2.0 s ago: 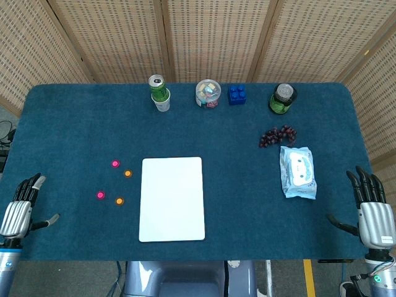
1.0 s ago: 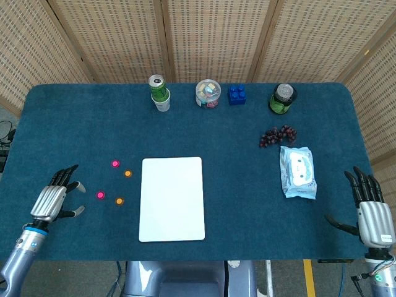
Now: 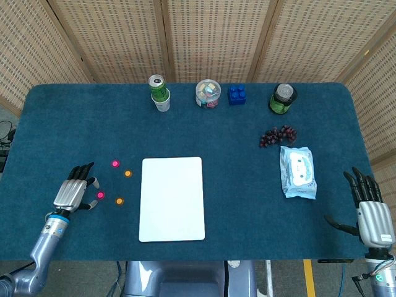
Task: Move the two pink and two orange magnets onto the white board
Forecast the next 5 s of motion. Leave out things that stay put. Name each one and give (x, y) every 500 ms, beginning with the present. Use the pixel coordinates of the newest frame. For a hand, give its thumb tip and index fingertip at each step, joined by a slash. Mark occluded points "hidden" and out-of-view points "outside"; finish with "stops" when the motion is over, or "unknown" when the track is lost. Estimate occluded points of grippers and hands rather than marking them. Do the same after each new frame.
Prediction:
pink round magnet: (100, 195) (101, 194) (103, 193) (123, 182) (146, 176) (151, 172) stops
left robot hand: (97, 201)/(98, 187) (100, 200)/(101, 189) (103, 198)/(103, 187) (123, 188)/(122, 177) (145, 181)/(146, 171) (149, 176)/(154, 157) (133, 171)/(137, 144) (114, 170)/(116, 152) (110, 172)/(111, 157) (113, 170)/(114, 159) (112, 170)/(113, 160)

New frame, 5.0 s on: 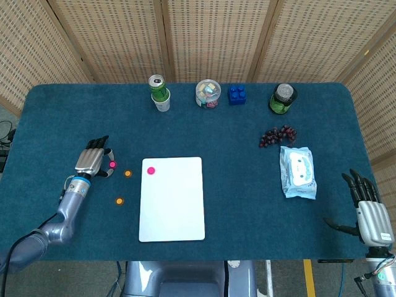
pink round magnet: (113, 165) (129, 168) (142, 184) stops
orange round magnet: (127, 173) (127, 173) hidden hidden (127, 173) (127, 173) (127, 173) (127, 173) (127, 173) (127, 173) (146, 171)
left robot hand: (112, 170)/(113, 160) (129, 173)/(130, 163) (142, 189)/(144, 179) (141, 187)/(144, 170) (139, 183)/(144, 147) (113, 179)/(116, 160) (121, 179)/(126, 166) (124, 179)/(128, 167) (127, 179)/(130, 169) (126, 178)/(129, 169) (145, 176)/(148, 166)

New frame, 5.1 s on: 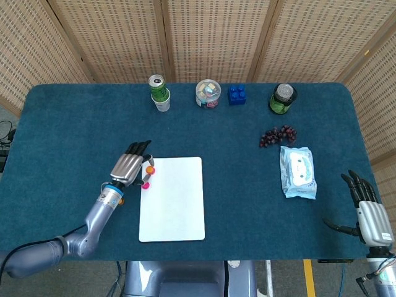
orange round magnet: (150, 170) (162, 182) (167, 182) (173, 178) stops
left robot hand: (149, 175)/(152, 165) (161, 187)/(165, 178) (166, 187)/(170, 177) (171, 183)/(175, 172) (157, 188)/(165, 170) (127, 197)/(135, 178) (111, 207)/(118, 191) (111, 209)/(118, 193) (115, 208)/(121, 196) (117, 205)/(122, 195) (124, 202)/(128, 192)

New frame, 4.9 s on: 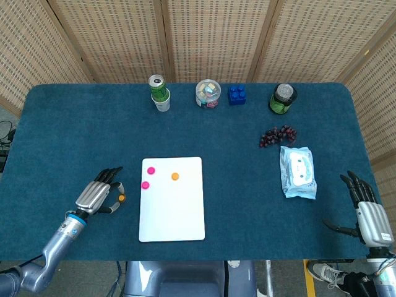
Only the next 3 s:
orange round magnet: (121, 198) (145, 193) (163, 194) (166, 193) stops
left robot hand: (119, 203)/(123, 193) (143, 198)/(148, 188) (161, 199)/(165, 189) (163, 198)/(167, 189) (166, 198)/(169, 185) (165, 197)/(171, 167) (125, 185)/(123, 144)

